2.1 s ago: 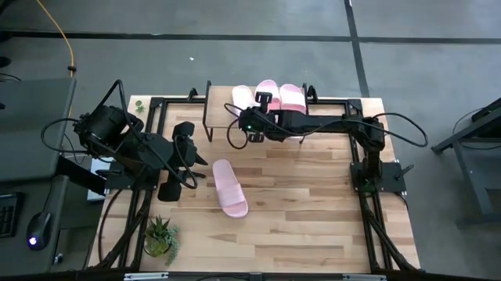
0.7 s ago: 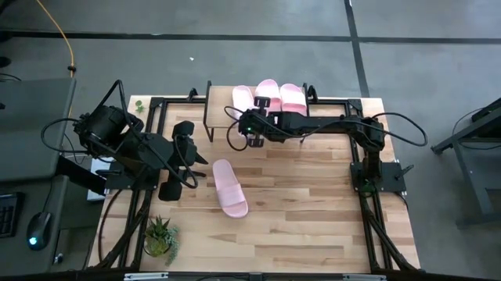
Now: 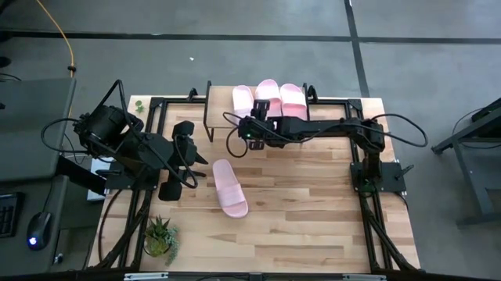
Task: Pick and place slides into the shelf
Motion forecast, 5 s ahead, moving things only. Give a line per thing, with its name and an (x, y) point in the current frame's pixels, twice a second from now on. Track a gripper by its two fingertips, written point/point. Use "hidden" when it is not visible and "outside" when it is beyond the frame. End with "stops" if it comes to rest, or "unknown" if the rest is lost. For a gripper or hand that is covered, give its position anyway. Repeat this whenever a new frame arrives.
robot's right gripper: (250, 124)/(251, 113) (248, 129)/(249, 119) (246, 138)/(247, 126) (244, 167)/(245, 155) (244, 189)/(244, 177) (245, 204)/(245, 193) (244, 207)/(243, 197) (242, 206)/(242, 196) (242, 207)/(241, 197) (237, 208)/(236, 198) (236, 200)/(236, 191)

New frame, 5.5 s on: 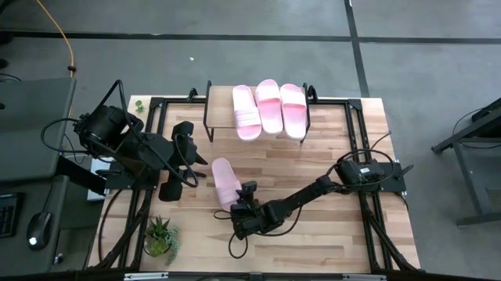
pink slide with ribbed strap: (228, 186) (227, 185) (227, 182) (227, 178) (226, 171) (227, 153) (226, 135) (224, 124) (223, 117) (223, 111) (223, 105)
robot's right gripper: (236, 197)/(236, 190) (236, 196)/(236, 196) (237, 191)/(237, 191) (237, 184)/(237, 184) (235, 174)/(235, 174) (236, 159)/(236, 159) (235, 137)/(235, 137) (232, 123)/(232, 123) (232, 110)/(232, 110) (234, 105)/(234, 105) (235, 105)/(235, 105)

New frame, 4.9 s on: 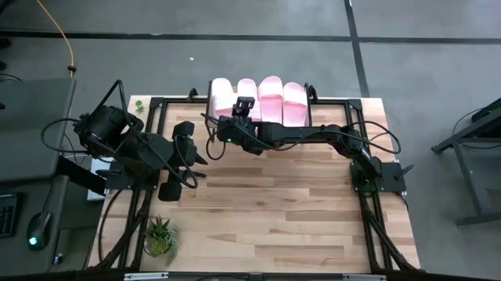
robot's left gripper: (207, 165)/(206, 175) (207, 165)/(206, 175) (207, 165)/(206, 175) (207, 166)/(206, 175) (207, 166)/(206, 175) (207, 166)/(206, 175) (207, 167)/(205, 177) (207, 167)/(205, 177) (207, 167)/(205, 177) (205, 162)/(203, 172) (194, 151)/(192, 161)
robot's right gripper: (235, 105)/(235, 105) (235, 104)/(235, 104) (231, 113)/(231, 113) (223, 118)/(223, 118) (222, 120)/(222, 115) (218, 117)/(221, 109) (225, 122)/(227, 114) (223, 122)/(226, 113) (227, 128)/(230, 117) (238, 132)/(240, 121) (240, 136)/(243, 124)

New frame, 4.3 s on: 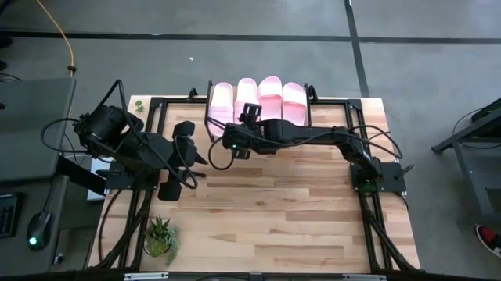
robot's left gripper: (207, 165)/(205, 175) (198, 155)/(197, 165) (190, 148)/(188, 158) (187, 134)/(187, 144) (172, 121)/(171, 131) (167, 125)/(166, 135) (166, 132)/(165, 140) (174, 145)/(172, 153) (178, 147)/(176, 155) (178, 145)/(177, 153) (185, 153)/(184, 161)
robot's right gripper: (237, 130)/(239, 119) (238, 134)/(241, 122) (250, 137)/(252, 124) (271, 133)/(273, 119) (297, 127)/(298, 112) (308, 138)/(309, 123) (313, 144)/(314, 129) (323, 153)/(324, 137) (311, 156)/(312, 140) (321, 143)/(322, 128) (313, 153)/(314, 140)

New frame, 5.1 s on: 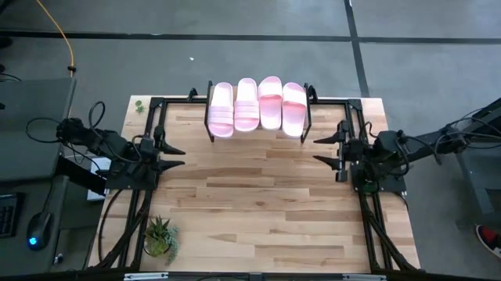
robot's left gripper: (186, 155)/(185, 162) (190, 159)/(189, 167) (192, 158)/(192, 165) (191, 153)/(192, 160) (195, 151)/(196, 157) (200, 148)/(200, 154) (202, 148)/(202, 155) (202, 153)/(202, 159) stops

